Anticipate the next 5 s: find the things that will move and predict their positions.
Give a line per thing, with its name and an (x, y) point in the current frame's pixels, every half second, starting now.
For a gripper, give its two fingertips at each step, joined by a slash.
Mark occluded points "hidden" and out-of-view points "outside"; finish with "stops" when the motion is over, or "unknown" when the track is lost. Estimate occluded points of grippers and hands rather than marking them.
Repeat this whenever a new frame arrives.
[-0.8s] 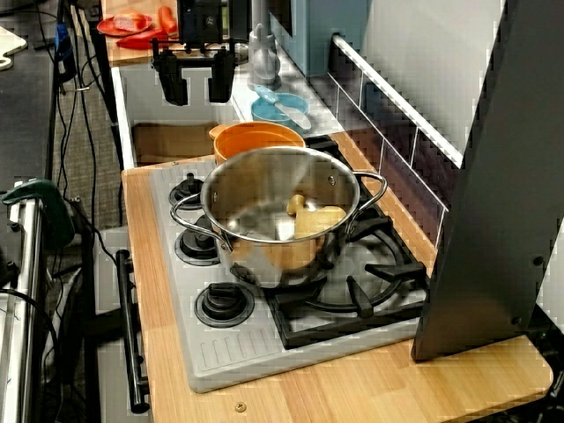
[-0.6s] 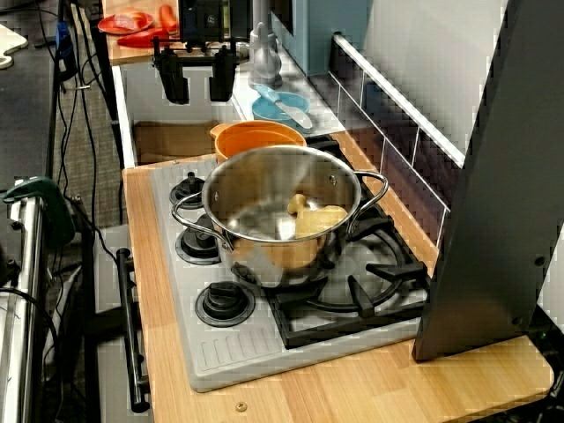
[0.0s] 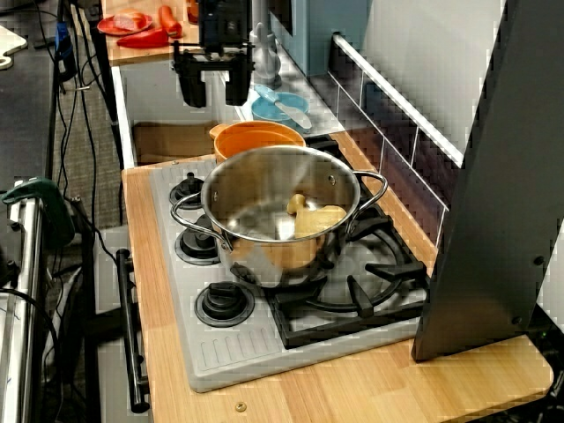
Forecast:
black robot gripper: (197, 107)/(235, 105) (217, 98)/(255, 93) (227, 97)/(265, 89) (230, 90)/(269, 81) (233, 85)/(271, 76) (242, 92)/(278, 81) (250, 99)/(285, 85) (251, 101)/(286, 88) (252, 103)/(287, 90) (253, 105)/(288, 91) (255, 111)/(289, 98)

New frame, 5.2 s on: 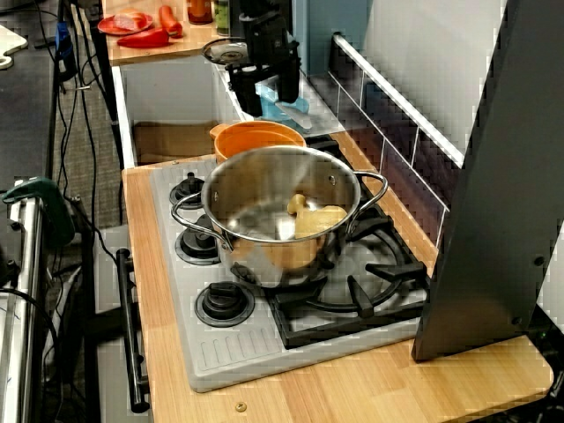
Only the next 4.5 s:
black robot gripper: (255, 115)/(288, 102) (255, 115)/(289, 101) (256, 113)/(290, 100) (256, 111)/(290, 98) (256, 113)/(290, 100) (259, 113)/(291, 100) (260, 112)/(293, 99) (262, 113)/(294, 99) (264, 115)/(294, 103) (267, 121)/(290, 111)

